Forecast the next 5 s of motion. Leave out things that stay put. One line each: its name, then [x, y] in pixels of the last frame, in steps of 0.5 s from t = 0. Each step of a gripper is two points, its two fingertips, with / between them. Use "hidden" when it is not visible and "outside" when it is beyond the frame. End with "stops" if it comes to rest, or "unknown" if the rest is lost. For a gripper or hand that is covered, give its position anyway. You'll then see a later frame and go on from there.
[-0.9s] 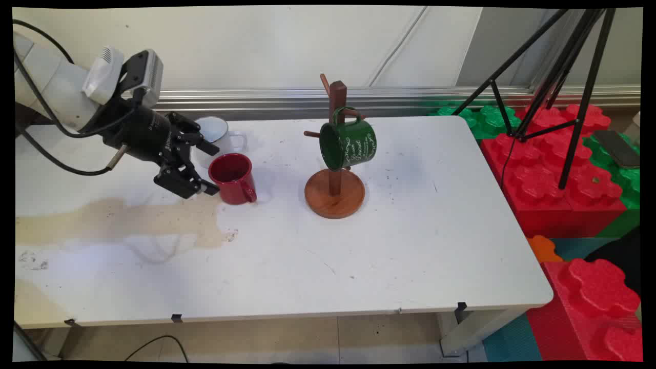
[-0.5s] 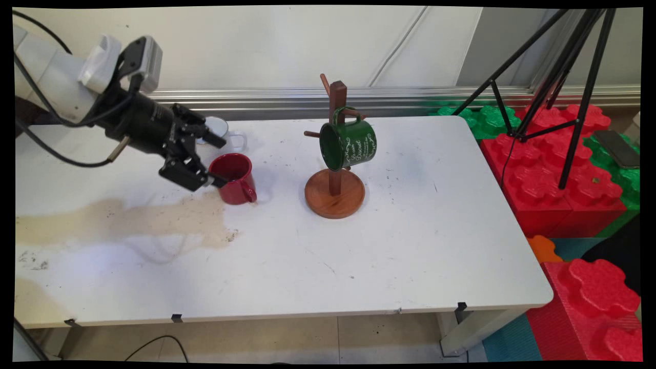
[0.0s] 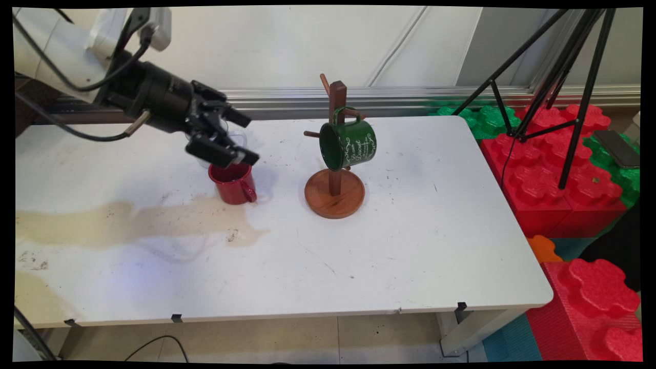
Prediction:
green mug with white lettering: [348, 141] [348, 141] [348, 141] [348, 141] [350, 141] [351, 140] [353, 139] [348, 137] [355, 139] [361, 147] [336, 159]
black robot gripper: [256, 159]/[248, 122] [298, 152]/[280, 120] [332, 159]/[314, 133] [358, 161]/[338, 141] [367, 158]/[348, 143] [366, 154]/[352, 144] [366, 150]/[355, 144] [361, 149]/[352, 145] [366, 154]/[358, 148] [367, 169]/[360, 160] [339, 182]/[334, 172]

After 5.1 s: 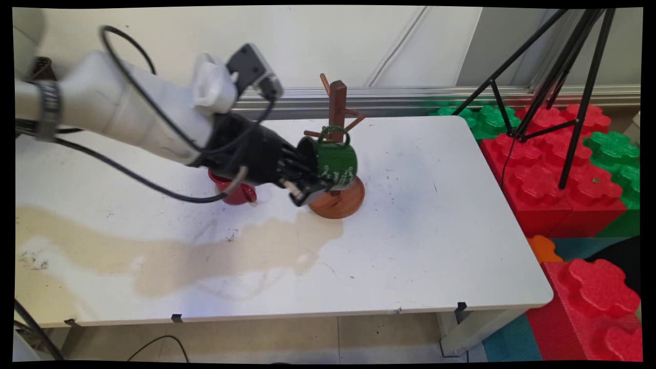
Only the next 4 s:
green mug with white lettering: [328, 162] [296, 153] [251, 120] [230, 90] [235, 78] [253, 91] [263, 115] [270, 133] [275, 144]
black robot gripper: [330, 186]/[325, 175] [292, 179]/[288, 168] [241, 146]/[239, 136] [219, 112]/[218, 103] [229, 97]/[226, 90] [245, 108]/[245, 101] [258, 128]/[258, 121] [270, 145]/[269, 138] [279, 156]/[276, 149]

